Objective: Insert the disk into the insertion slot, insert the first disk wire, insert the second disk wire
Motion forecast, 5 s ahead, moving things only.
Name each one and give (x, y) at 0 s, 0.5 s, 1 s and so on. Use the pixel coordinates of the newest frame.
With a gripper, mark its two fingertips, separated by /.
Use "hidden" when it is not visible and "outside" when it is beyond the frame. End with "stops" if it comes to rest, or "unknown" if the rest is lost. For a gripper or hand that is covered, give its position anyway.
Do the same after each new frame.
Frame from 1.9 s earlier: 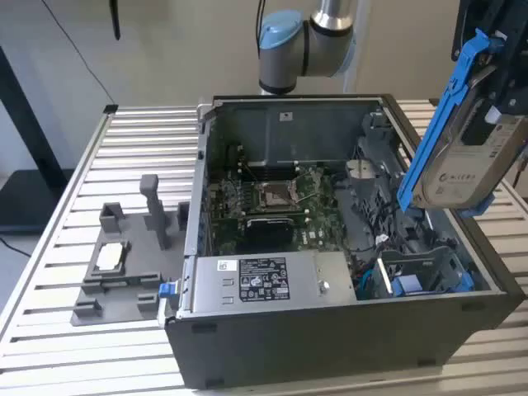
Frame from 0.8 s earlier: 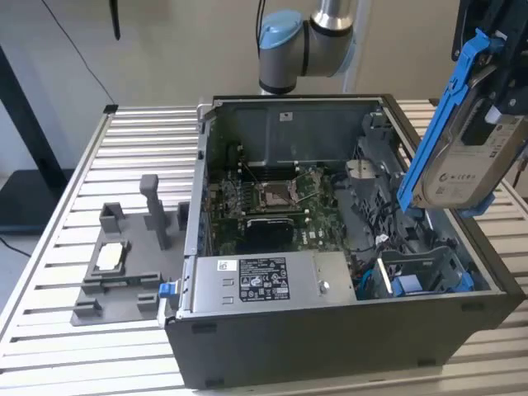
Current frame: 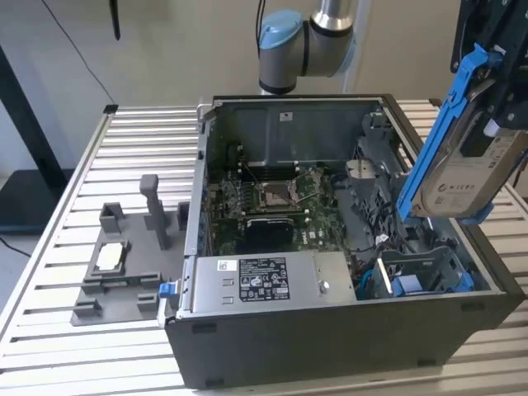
hard disk in blue caddy: (474, 144) (470, 154) (467, 163) (463, 171) (460, 180) (456, 189) (453, 198) (450, 206) (448, 212) (445, 218) (442, 223)
black two-finger gripper: (470, 154)/(464, 144) (467, 165)/(460, 155) (463, 173)/(457, 163) (460, 182)/(454, 172) (457, 190)/(451, 181) (453, 200)/(448, 191) (450, 209)/(445, 199) (447, 217)/(442, 207) (446, 222)/(441, 212) (443, 228)/(438, 218) (440, 232)/(435, 223)

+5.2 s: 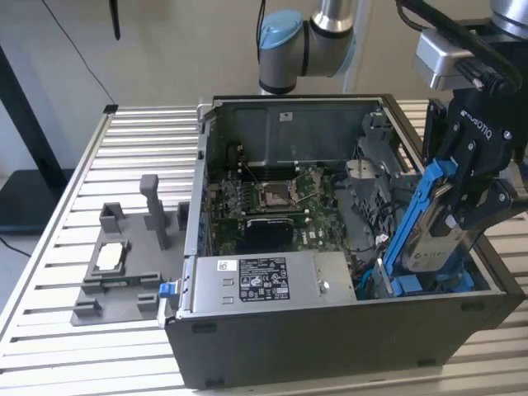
hard disk in blue caddy: (441, 224) (436, 230) (422, 260) (403, 295) stops
black two-finger gripper: (438, 234)/(433, 224) (433, 240)/(429, 230) (433, 244)/(423, 224) (434, 245)/(419, 214) (432, 242)/(421, 206) (435, 234)/(424, 200) (446, 219)/(431, 200) (447, 214)/(433, 191) (445, 210)/(433, 186) (441, 207)/(431, 186) (436, 204)/(429, 187)

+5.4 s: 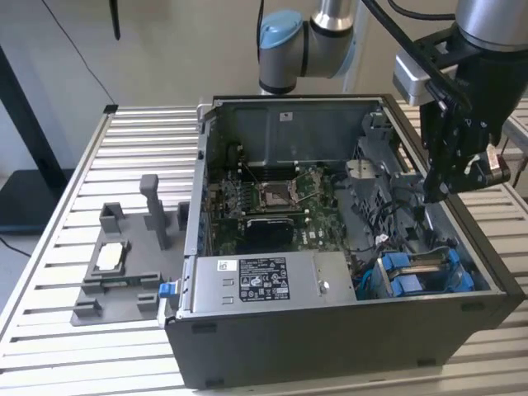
black two-finger gripper: (432, 201)/(428, 187) (432, 202)/(428, 188) (433, 202)/(428, 188) (434, 203)/(429, 189) (434, 202)/(429, 188) (433, 201)/(429, 187) (433, 204)/(429, 190) (432, 208)/(429, 194) (434, 214)/(431, 200) (435, 220)/(432, 205) (437, 225)/(433, 210)

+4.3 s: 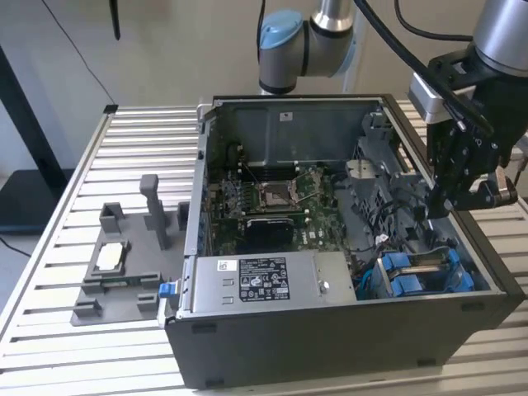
black two-finger gripper: (435, 218)/(431, 203) (437, 223)/(433, 208) (438, 229)/(434, 214) (440, 234)/(435, 219) (439, 235)/(435, 220) (438, 237)/(434, 222) (437, 239)/(433, 225) (436, 240)/(432, 227) (434, 242)/(431, 229) (434, 244)/(430, 232) (433, 246)/(430, 234)

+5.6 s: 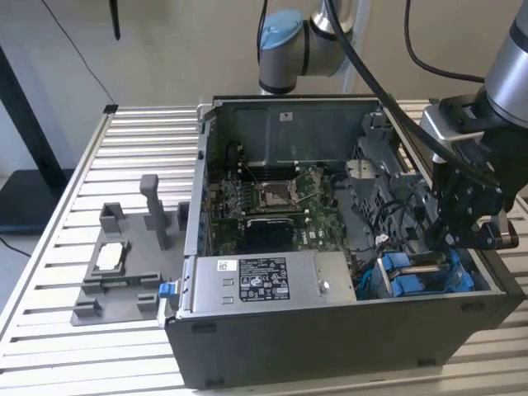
black two-finger gripper: (433, 249)/(430, 237) (433, 251)/(430, 238) (433, 253)/(430, 240) (432, 254)/(429, 242) (432, 255)/(429, 242) (432, 255)/(429, 243) (432, 256)/(428, 243) (432, 257)/(428, 245) (432, 259)/(428, 246) stops

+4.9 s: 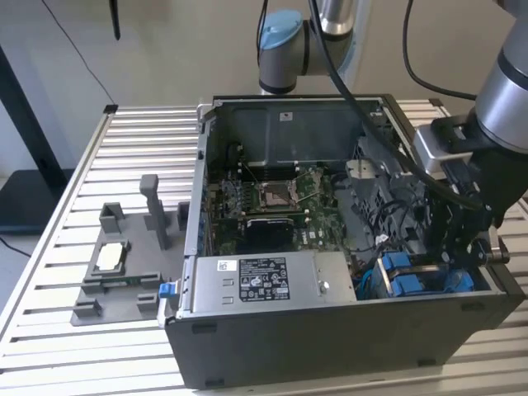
black two-finger gripper: (432, 263)/(428, 250) (437, 257)/(432, 241) (442, 252)/(435, 232) (447, 246)/(439, 224) (448, 235)/(439, 214) (448, 224)/(438, 204) (444, 222)/(434, 202) (441, 220)/(431, 201) (438, 215)/(428, 197) (433, 216)/(422, 208) (430, 216)/(418, 215)

